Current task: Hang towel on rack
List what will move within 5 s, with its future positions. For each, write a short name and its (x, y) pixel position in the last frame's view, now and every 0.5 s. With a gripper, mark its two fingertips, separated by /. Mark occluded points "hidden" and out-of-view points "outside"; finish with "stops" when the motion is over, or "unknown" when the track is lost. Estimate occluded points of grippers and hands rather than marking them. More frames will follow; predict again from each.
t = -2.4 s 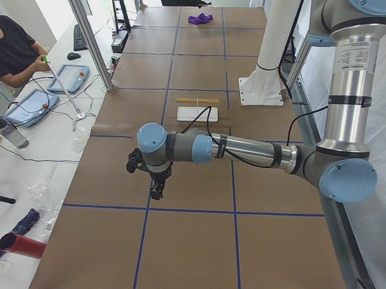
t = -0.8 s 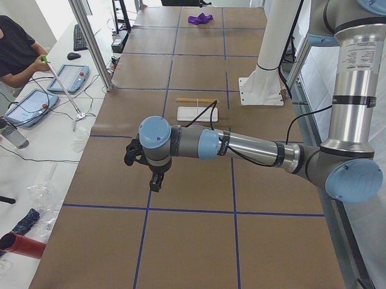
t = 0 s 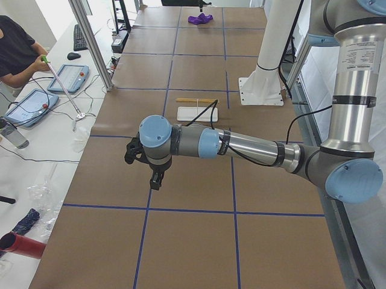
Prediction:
purple towel: (200, 19) (200, 19) (200, 19) (200, 19) (197, 22) (195, 25) (192, 34) (190, 48) (190, 48) (188, 43) (186, 38)
robot's left gripper: (159, 185)/(166, 163) (159, 184)/(166, 163) (159, 184)/(166, 163) (159, 184)/(166, 163) (157, 183)/(165, 162) (152, 179)/(161, 159) (149, 157)/(156, 138) (161, 113)/(162, 96) (180, 78)/(173, 63) (191, 73)/(182, 62) (197, 71)/(186, 61)
robot's right gripper: (203, 14)/(202, 10) (200, 17)/(199, 13) (201, 19)/(200, 15) (201, 18)/(201, 18) (198, 16)/(198, 16) (194, 10)/(194, 10) (191, 15)/(191, 15) (190, 25)/(190, 25) (188, 29)/(188, 29) (186, 25)/(186, 25) (186, 23)/(186, 23)

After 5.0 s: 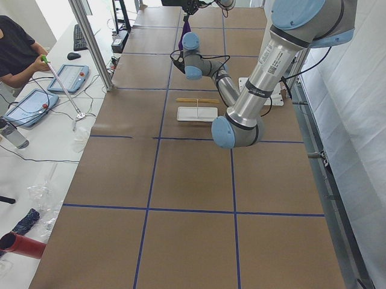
purple towel: (186, 38) (187, 37) (190, 39) (193, 41) (194, 40) (194, 47) (191, 71) (189, 89) (188, 97) (188, 103) (187, 107)
robot's left gripper: (197, 71)/(186, 61) (199, 71)/(188, 61) (199, 69)/(188, 60) (199, 68)/(188, 59) (197, 68)/(189, 61) (193, 66)/(192, 65) (187, 70)/(187, 70) (182, 75)/(182, 75) (185, 91)/(184, 91) (184, 109)/(184, 109) (183, 113)/(182, 113)
robot's right gripper: (186, 23)/(186, 23) (187, 21)/(187, 21) (189, 22)/(189, 22) (193, 24)/(193, 24) (193, 23)/(193, 23) (194, 21)/(194, 21) (192, 20)/(197, 23) (187, 15)/(195, 21) (184, 17)/(193, 21) (181, 20)/(189, 23) (179, 21)/(187, 23)

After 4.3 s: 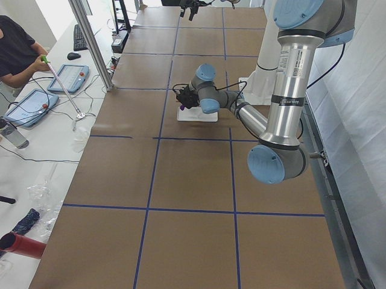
robot's left gripper: (186, 104)/(185, 103) (183, 112)/(183, 111) (183, 115)/(182, 114) (187, 120)/(178, 112) (177, 130)/(170, 116) (161, 147)/(160, 131) (147, 171)/(155, 154) (157, 189)/(166, 171) (176, 198)/(182, 178) (177, 199)/(182, 178) (172, 195)/(179, 175)
robot's right gripper: (183, 19)/(190, 22) (180, 21)/(187, 23) (179, 22)/(187, 23) (179, 22)/(187, 23) (180, 21)/(185, 20) (180, 13)/(183, 10) (185, 8)/(186, 3) (190, 4)/outside (193, 4)/outside stops

